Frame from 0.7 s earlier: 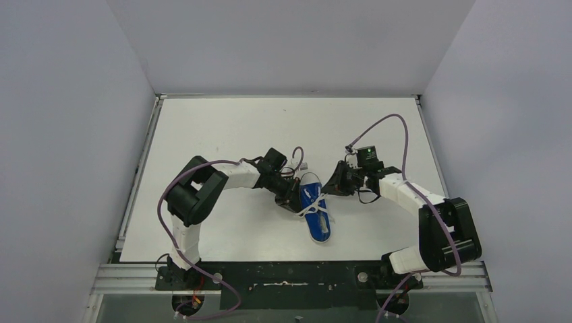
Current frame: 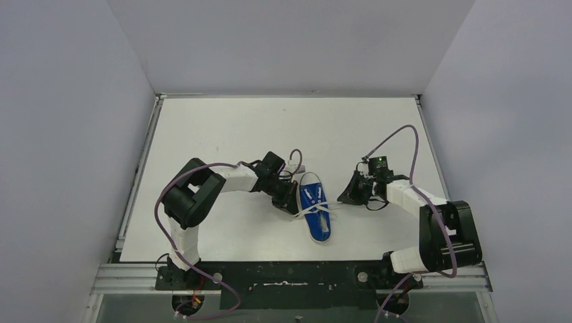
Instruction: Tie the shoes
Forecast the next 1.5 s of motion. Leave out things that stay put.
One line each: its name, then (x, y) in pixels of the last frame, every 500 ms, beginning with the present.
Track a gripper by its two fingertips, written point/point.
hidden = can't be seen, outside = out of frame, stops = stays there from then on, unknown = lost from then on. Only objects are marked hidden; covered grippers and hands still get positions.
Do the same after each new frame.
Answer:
robot's left gripper: (298, 216)/(298, 216) (285, 210)/(292, 212) (240, 149)/(263, 161) unknown
robot's right gripper: (339, 199)/(341, 200) (340, 185)/(354, 190) (384, 153)/(419, 154) unknown

